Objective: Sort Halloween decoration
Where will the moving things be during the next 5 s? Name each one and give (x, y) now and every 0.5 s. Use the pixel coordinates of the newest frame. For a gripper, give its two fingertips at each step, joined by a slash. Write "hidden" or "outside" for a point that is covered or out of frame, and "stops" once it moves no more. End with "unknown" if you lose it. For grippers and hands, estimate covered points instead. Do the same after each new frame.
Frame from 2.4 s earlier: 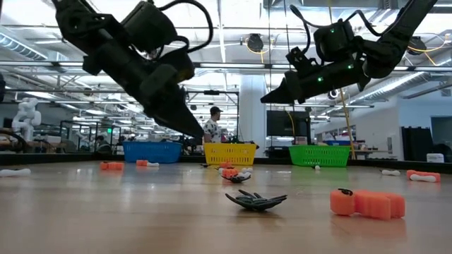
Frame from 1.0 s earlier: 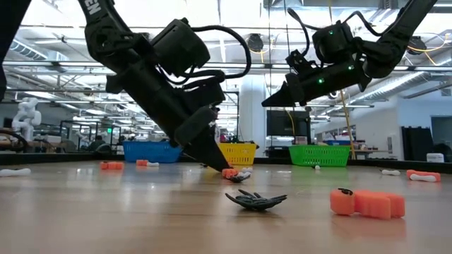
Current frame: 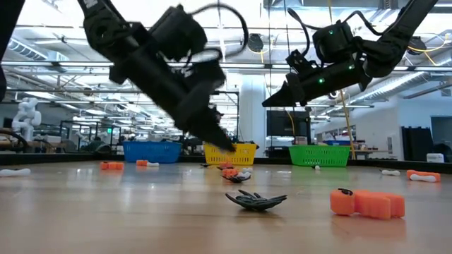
white toy bone: hidden hidden (312, 162) (328, 164) (352, 167) (371, 167) (383, 167) stops
robot's left gripper: (232, 150)/(232, 150) (259, 105)/(259, 105) (283, 88)/(283, 88) (287, 94)/(287, 94) (237, 91)/(237, 91) (204, 95)/(204, 95) stops
robot's right gripper: (263, 104)/(263, 104) (284, 99)/(284, 99) (311, 77)/(311, 77) (321, 96)/(321, 96) (345, 137)/(350, 137) (365, 157)/(370, 156) (364, 158)/(369, 156) (376, 145)/(377, 144) (367, 144)/(367, 144) (371, 148)/(371, 148) (376, 155)/(376, 155)

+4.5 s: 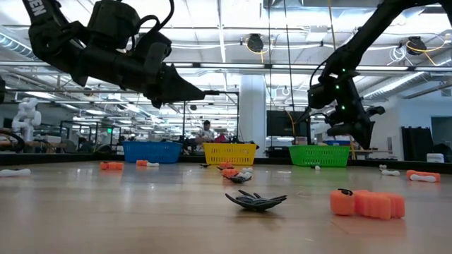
green plastic basket: (319, 156) (319, 156) (319, 156) (319, 156) (319, 156) (319, 156) (319, 156) (319, 156) (319, 156) (314, 156) (303, 155)
robot's right gripper: (371, 148)/(371, 148) (376, 155)/(376, 155) (373, 154)/(373, 154) (380, 138)/(380, 138) (395, 153)/(395, 153) (378, 155)/(378, 155) (385, 161)/(385, 161) (384, 168)/(384, 168) (373, 159)/(373, 159) (357, 160)/(357, 160) (354, 146)/(354, 146)

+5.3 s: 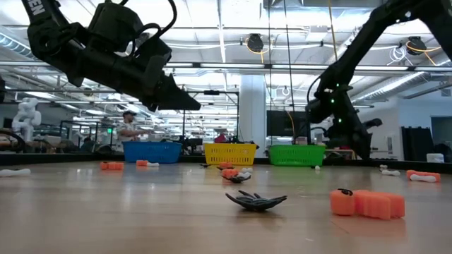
green plastic basket: (297, 155) (296, 155) (294, 155) (285, 155) stops
robot's left gripper: (199, 106)/(199, 106) (198, 107)/(198, 107) (190, 93)/(190, 93) (181, 98)/(181, 98) (176, 102)/(176, 102) stops
robot's right gripper: (372, 160)/(372, 160) (369, 161)/(369, 161) (328, 158)/(328, 158) (317, 151)/(317, 151) (370, 156)/(370, 156) (381, 157)/(381, 157) (387, 159)/(387, 159) (385, 161)/(385, 161) (386, 162)/(386, 162) (382, 158)/(382, 158) (392, 163)/(392, 163)

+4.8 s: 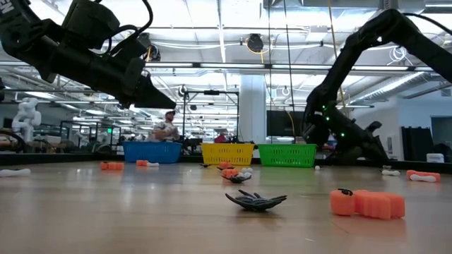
white toy bone: (387, 167) (387, 167) (387, 167) (386, 167) (383, 169) (380, 171) stops
robot's left gripper: (175, 105)/(175, 105) (174, 105)/(174, 105) (174, 105)/(174, 105) (173, 107)/(173, 107) (172, 109)/(172, 109) (172, 110)/(172, 110) (172, 110)/(172, 110) (172, 111)/(172, 111) (172, 111)/(172, 111) (169, 116)/(169, 116) (169, 116)/(169, 116)
robot's right gripper: (393, 162)/(393, 162) (376, 164)/(376, 164) (385, 161)/(385, 161) (390, 163)/(390, 163) (376, 141)/(377, 141) (371, 141)/(375, 141) (378, 147)/(375, 148) (362, 148)/(357, 147) (376, 163)/(367, 160) (391, 170)/(381, 168) (382, 175)/(374, 172)

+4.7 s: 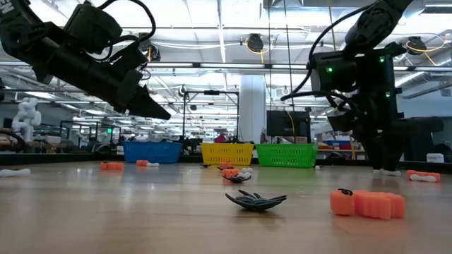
white toy bone: (379, 171) (376, 171) (364, 165) (324, 139) hidden hidden hidden hidden hidden hidden hidden
green plastic basket: (286, 155) (286, 155) (286, 155) (286, 155) (286, 155) (286, 155) (293, 155) (299, 155) stops
robot's right gripper: (388, 175)/(378, 172) (380, 175)/(376, 174) (370, 171)/(370, 171) (331, 144)/(331, 144) (295, 134)/(295, 134) (305, 157)/(305, 157) (311, 155)/(311, 155) (312, 157)/(314, 156) (306, 137)/(307, 137) (294, 122)/(294, 122) (301, 142)/(301, 142)

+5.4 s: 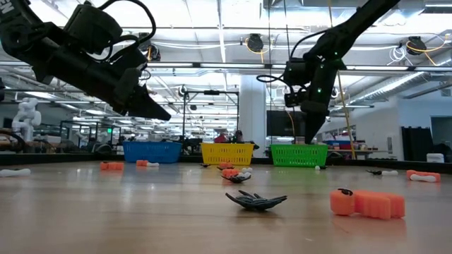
robot's right gripper: (307, 143)/(307, 143) (303, 134)/(303, 134) (309, 147)/(309, 147) (314, 147)/(314, 147) (292, 132)/(292, 132) (276, 141)/(276, 141) (282, 146)/(282, 146) (303, 151)/(303, 151) (313, 153)/(313, 153) (317, 153)/(317, 153) (296, 115)/(296, 115)

